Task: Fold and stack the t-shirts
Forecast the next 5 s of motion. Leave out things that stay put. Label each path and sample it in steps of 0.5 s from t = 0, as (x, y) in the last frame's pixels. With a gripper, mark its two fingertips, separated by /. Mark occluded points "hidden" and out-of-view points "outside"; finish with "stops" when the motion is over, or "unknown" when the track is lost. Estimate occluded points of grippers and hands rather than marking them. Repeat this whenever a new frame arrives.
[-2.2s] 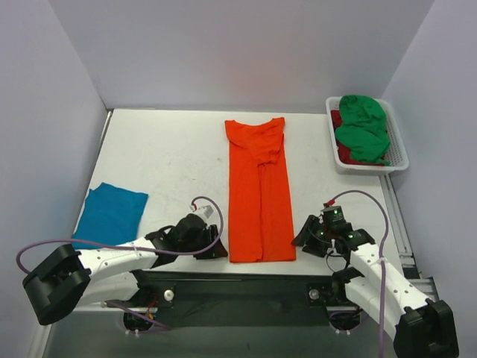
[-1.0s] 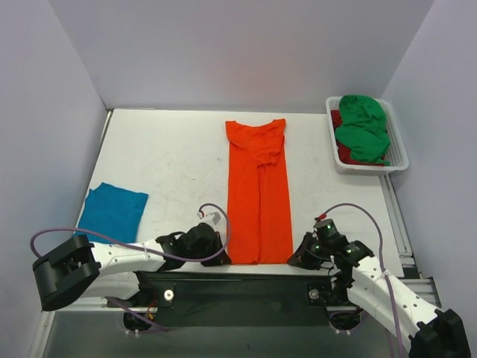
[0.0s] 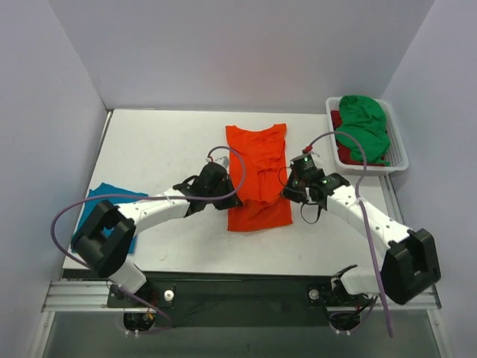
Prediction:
orange t-shirt: (258, 178) (259, 172) (259, 170) (259, 170) (259, 170) (257, 171) (249, 186) (250, 201) stops
robot's left gripper: (240, 203)/(241, 203) (239, 182)/(239, 181) (237, 172)/(238, 172) (226, 171)/(240, 165) (248, 174)/(249, 174) (238, 174)/(238, 174) (225, 197)/(225, 197) (212, 204)/(212, 204) (223, 200)/(224, 199) (224, 197)/(225, 197) (215, 186)/(218, 185)
robot's right gripper: (282, 194)/(282, 194) (282, 173)/(282, 173) (284, 167)/(284, 167) (282, 161)/(289, 167) (265, 170)/(267, 171) (272, 172)/(274, 174) (261, 192)/(264, 194) (269, 204)/(274, 207) (271, 199)/(275, 201) (273, 195)/(275, 197) (281, 190)/(284, 192)

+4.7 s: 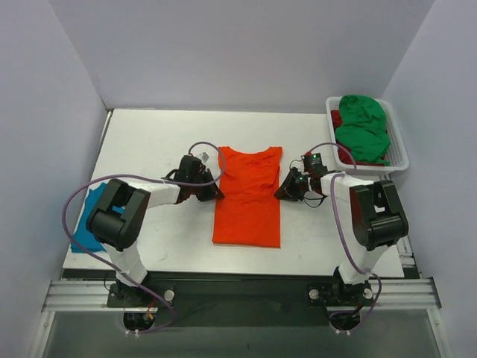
orange t-shirt: (248, 198) (248, 198) (248, 198) (248, 198) (248, 198) (248, 203) (245, 214) (244, 198) (244, 186) stops
robot's left gripper: (222, 195)/(223, 195) (206, 195)/(213, 192) (199, 246)/(209, 243) (207, 244)/(215, 241) (212, 240)/(216, 239) (217, 246)/(217, 246) (214, 250)/(214, 250) (215, 200)/(215, 200) (212, 165)/(215, 162) (199, 170)/(212, 159) (203, 189)/(218, 181)
robot's right gripper: (276, 194)/(278, 196) (275, 206)/(280, 209) (280, 245)/(286, 250) (273, 243)/(276, 245) (276, 243)/(277, 244) (279, 249)/(279, 249) (282, 250)/(282, 250) (281, 193)/(281, 193) (266, 148)/(269, 150) (270, 158)/(281, 163) (272, 189)/(283, 193)

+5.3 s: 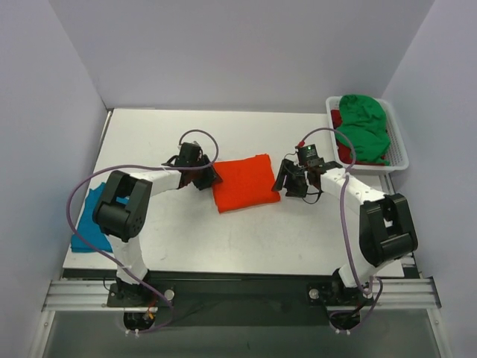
orange t-shirt: (243, 183) (226, 184) (161, 184) (134, 185) (124, 183) (120, 186) (116, 189) (113, 194) (111, 202) (107, 204) (106, 204)
robot's left gripper: (213, 185)/(221, 180) (197, 183)/(197, 183) (136, 182)/(136, 182) (111, 181)/(111, 181) (99, 173)/(99, 173) (93, 175)/(93, 175) (89, 175)/(89, 175) (89, 191)/(89, 191) (90, 221)/(98, 193) (149, 198)/(170, 182) (207, 216)/(232, 215)
robot's right gripper: (274, 190)/(284, 194) (275, 194)/(285, 198) (268, 198)/(279, 201) (268, 200)/(278, 203) (268, 200)/(279, 203) (269, 200)/(280, 203) (271, 198)/(281, 201) (269, 201)/(280, 204) (265, 205)/(276, 207) (270, 207)/(282, 210) (284, 207)/(298, 210)

